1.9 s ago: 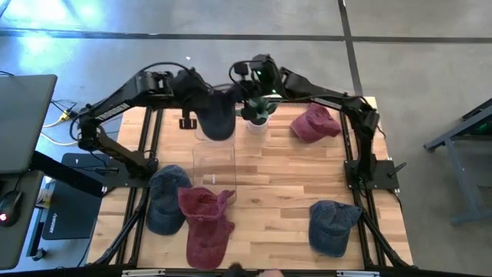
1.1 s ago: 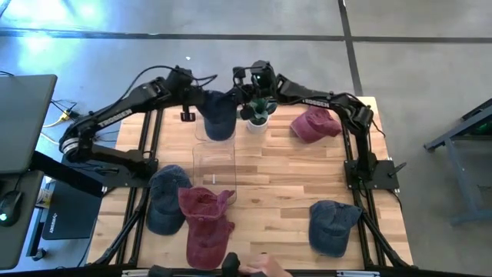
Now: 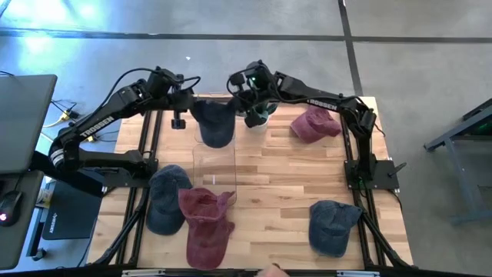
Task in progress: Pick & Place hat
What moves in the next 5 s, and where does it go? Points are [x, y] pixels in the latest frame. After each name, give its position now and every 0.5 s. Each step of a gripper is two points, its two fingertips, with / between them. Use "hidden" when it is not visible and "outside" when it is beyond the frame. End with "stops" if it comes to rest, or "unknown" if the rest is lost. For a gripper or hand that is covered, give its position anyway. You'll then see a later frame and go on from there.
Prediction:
dark blue cap: [214, 122] [217, 123] [219, 126] [219, 136] [218, 139] [217, 138] [214, 140] [214, 140] [210, 140] stops
robot's left gripper: [195, 101]/[195, 101] [200, 98]/[200, 98] [209, 127]/[209, 127] [204, 144]/[204, 145] [208, 145]/[206, 151] [214, 139]/[214, 140] [215, 144]/[215, 144] [233, 133]/[233, 133] [221, 135]/[221, 135] [192, 130]/[192, 130] [230, 136]/[230, 136]
robot's right gripper: [226, 108]/[226, 107] [225, 103]/[225, 102] [228, 123]/[228, 123] [238, 145]/[235, 141] [241, 154]/[235, 146] [254, 156]/[250, 150] [257, 150]/[254, 144] [260, 152]/[258, 145] [262, 153]/[260, 146] stops

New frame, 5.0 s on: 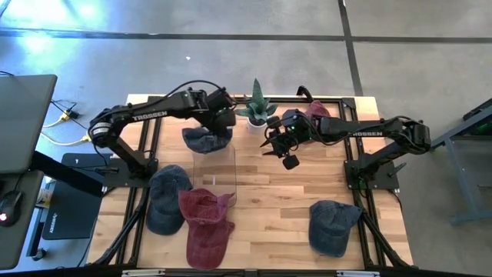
maroon cap: [315, 124] [315, 124] [315, 124] [315, 124] [315, 124] [311, 127] [300, 148] [288, 170] [278, 187] [274, 186] [272, 183]
robot's left gripper: [230, 136]/[230, 136] [235, 132]/[235, 132] [251, 150]/[251, 150] [231, 152]/[231, 152] [227, 135]/[227, 135] [214, 114]/[214, 114] [218, 119]/[218, 119] [222, 135]/[222, 135] [222, 143]/[222, 143] [223, 145]/[223, 145] [233, 147]/[233, 147]
robot's right gripper: [264, 154]/[261, 148] [268, 149]/[266, 142] [289, 174]/[289, 167] [307, 175]/[308, 168] [300, 154]/[305, 145] [308, 138]/[316, 129] [319, 130]/[325, 124] [306, 158]/[306, 157] [291, 187]/[291, 184] [300, 175]/[301, 162] [295, 178]/[294, 178]

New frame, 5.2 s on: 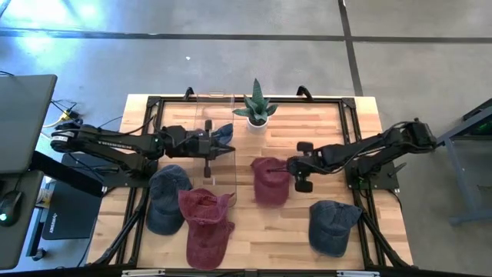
maroon cap: [271, 181] [274, 166] [276, 152] [286, 155] [298, 159] [303, 156] [298, 165] [289, 182] [284, 182] stops
robot's left gripper: [236, 150]/[236, 150] [236, 157]/[236, 157] [236, 155]/[236, 155] [236, 154]/[236, 154] [236, 155]/[236, 155] [239, 161]/[239, 161] [240, 160]/[240, 160] [240, 160]/[240, 160] [242, 160]/[242, 160] [258, 178]/[258, 178] [271, 188]/[271, 188]
robot's right gripper: [294, 168]/[294, 167] [286, 165]/[286, 164] [285, 155]/[285, 155] [291, 151]/[291, 151] [296, 191]/[296, 187] [295, 186]/[298, 174] [300, 158]/[302, 156] [279, 187]/[279, 185] [288, 201]/[287, 195] [303, 207]/[299, 196] [297, 199]/[296, 198]

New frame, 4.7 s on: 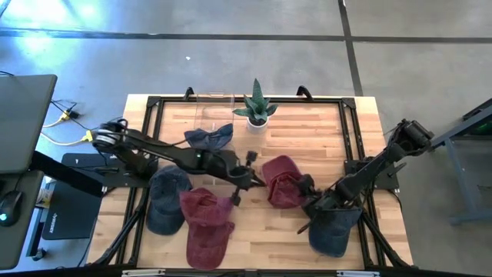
robot's left gripper: [267, 187]/[267, 187] [270, 195]/[270, 195] [281, 194]/[277, 202] [278, 193]/[272, 204] [273, 199]/[273, 199] [273, 193]/[273, 193] [274, 189]/[274, 189] [271, 198]/[271, 198] [270, 201]/[270, 201] [270, 201]/[269, 202] [281, 193]/[278, 200]
robot's right gripper: [304, 202]/[300, 195] [289, 203]/[288, 202] [286, 196]/[285, 195] [288, 195]/[288, 195] [290, 198]/[289, 197] [298, 208]/[295, 199] [297, 209]/[293, 199] [300, 199]/[297, 191] [290, 196]/[289, 192] [296, 185]/[296, 184] [295, 184]/[295, 184]

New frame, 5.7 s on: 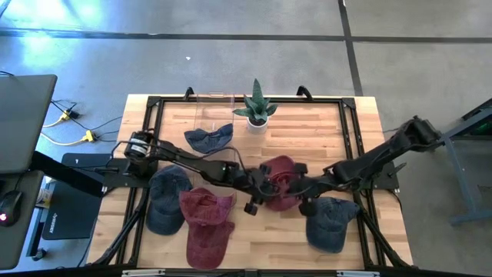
robot's left gripper: [277, 192]/[275, 199] [273, 181]/[271, 189] [272, 193]/[270, 200] [269, 176]/[269, 182] [273, 172]/[274, 179] [281, 181]/[280, 187] [280, 189]/[279, 195] [281, 190]/[279, 196] [278, 176]/[278, 183] stops
robot's right gripper: [286, 193]/[286, 193] [270, 175]/[270, 175] [283, 197]/[283, 197] [291, 199]/[291, 199] [291, 199]/[291, 199] [290, 193]/[290, 193] [290, 194]/[290, 194] [290, 203]/[290, 201] [292, 209]/[289, 202] [288, 203]/[287, 201] [286, 203]/[286, 202]

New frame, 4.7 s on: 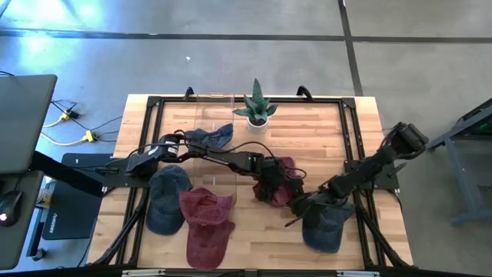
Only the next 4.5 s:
maroon cap: [277, 182] [275, 178] [275, 171] [275, 171] [275, 171] [274, 172] [277, 178] [280, 182] [280, 186] [280, 206]
robot's left gripper: [278, 182]/[277, 188] [277, 179]/[275, 184] [272, 172]/[272, 172] [271, 181]/[271, 181] [263, 183]/[257, 191] [258, 183]/[257, 184] [263, 185]/[263, 185] [269, 181]/[269, 181] [268, 180]/[268, 180] [259, 216]/[259, 216]
robot's right gripper: [287, 205]/[287, 204] [286, 203]/[286, 202] [291, 209]/[288, 201] [301, 217]/[299, 210] [302, 217]/[299, 211] [302, 214]/[300, 207] [301, 210]/[299, 201] [288, 213]/[286, 202] [283, 203]/[283, 200] [305, 231]/[305, 231]

